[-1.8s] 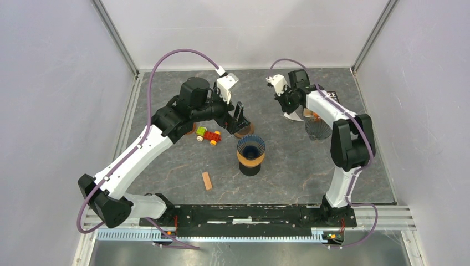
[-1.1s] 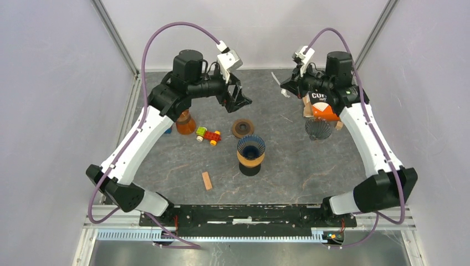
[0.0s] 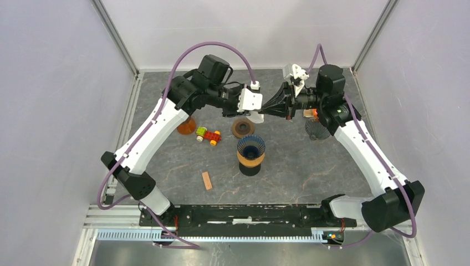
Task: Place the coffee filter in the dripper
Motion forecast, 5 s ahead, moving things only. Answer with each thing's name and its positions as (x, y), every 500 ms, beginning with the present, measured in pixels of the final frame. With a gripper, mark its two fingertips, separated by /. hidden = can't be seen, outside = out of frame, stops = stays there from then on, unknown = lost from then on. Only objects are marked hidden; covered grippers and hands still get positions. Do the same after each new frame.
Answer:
white paper coffee filter: (254, 115) (253, 101) (252, 110) (254, 113) (253, 122) (252, 126) stops
robot's left gripper: (252, 106)/(251, 115) (246, 102)/(246, 102) (251, 114)/(251, 114) (255, 109)/(256, 112) (254, 107)/(256, 113) (253, 109)/(255, 114) (253, 111)/(255, 115) (252, 110)/(254, 113) (252, 110)/(253, 112) (251, 108)/(252, 110) (253, 114)/(253, 116)
robot's right gripper: (258, 110)/(258, 110) (264, 112)/(267, 90) (258, 119)/(260, 103) (257, 116)/(257, 116) (257, 129)/(257, 129) stops

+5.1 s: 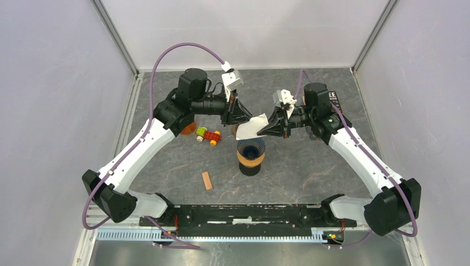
white paper coffee filter: (253, 127) (252, 129) (251, 127) (253, 133) (255, 140) (256, 143) (256, 143) (256, 143) (256, 144) (248, 118) (241, 94)
robot's left gripper: (253, 117)/(253, 119) (251, 117)/(252, 119) (251, 117)/(252, 119) (245, 126)/(246, 129) (248, 135)/(248, 139) (260, 134)/(260, 138) (260, 129)/(261, 132) (259, 129)/(259, 132) (259, 137)/(259, 140) (258, 126)/(258, 126) (242, 85)/(242, 85)
robot's right gripper: (257, 132)/(257, 132) (256, 131)/(256, 131) (256, 131)/(256, 131) (258, 132)/(258, 132) (261, 145)/(261, 145) (261, 146)/(261, 146) (261, 146)/(261, 146) (261, 146)/(261, 146) (261, 146)/(261, 146) (260, 143)/(258, 131) (253, 102)/(262, 84)

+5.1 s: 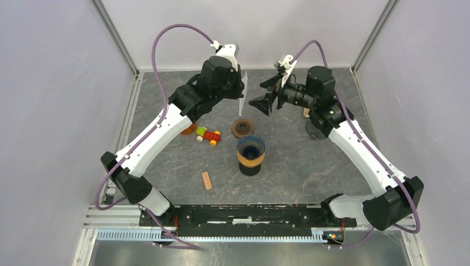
white paper coffee filter: (242, 93) (246, 94) (247, 94) (251, 93) (255, 93) (259, 95) (263, 98) (265, 101) (267, 102) stops
robot's left gripper: (243, 85)/(243, 85) (245, 86)/(245, 86) (246, 87)/(246, 87) (246, 87)/(246, 87) (248, 87)/(248, 87) (250, 88)/(250, 88) (251, 94)/(258, 97) (248, 84)/(263, 92) (249, 84)/(264, 92) (249, 85)/(261, 92) (252, 84)/(266, 90)
robot's right gripper: (250, 101)/(260, 85) (245, 101)/(257, 87) (245, 100)/(256, 88) (249, 97)/(259, 87) (253, 94)/(262, 86) (261, 93)/(262, 91) (264, 94)/(264, 94) (264, 98)/(264, 98) stops

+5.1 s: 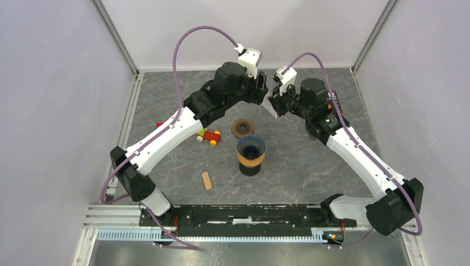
robot's left gripper: (253, 84)/(267, 89) (254, 86)/(267, 91) (255, 92)/(269, 94) (259, 93)/(270, 95) (259, 95)/(270, 96) (260, 94)/(267, 94) (264, 94)/(264, 94) (259, 98)/(259, 98) (257, 95)/(260, 96) (256, 86)/(267, 90) (258, 86)/(268, 90)
robot's right gripper: (267, 98)/(267, 98) (268, 98)/(268, 98) (269, 98)/(269, 98) (270, 99)/(270, 99) (271, 99)/(271, 99) (271, 100)/(271, 100) (273, 99)/(273, 99) (276, 97)/(276, 97) (275, 98)/(275, 98) (272, 100)/(272, 100) (271, 100)/(271, 100)

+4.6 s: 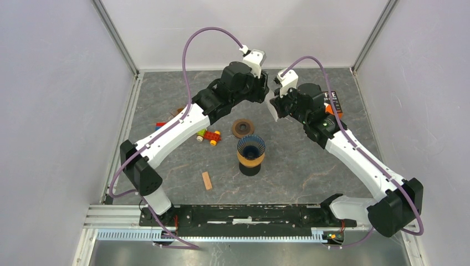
robot's left gripper: (258, 86)/(268, 89) (258, 86)/(269, 91) (258, 88)/(268, 99) (259, 88)/(266, 99) (261, 91)/(265, 98) (262, 94)/(265, 99) (257, 89)/(264, 101) (256, 88)/(261, 94) (257, 87)/(262, 94) (259, 93)/(261, 95) (263, 98)/(263, 98)

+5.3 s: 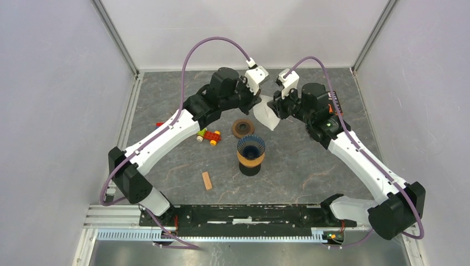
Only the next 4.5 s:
robot's left gripper: (261, 100)/(261, 100) (258, 96)/(264, 103) (257, 88)/(267, 101) (259, 89)/(269, 100) (258, 91)/(268, 102) stops

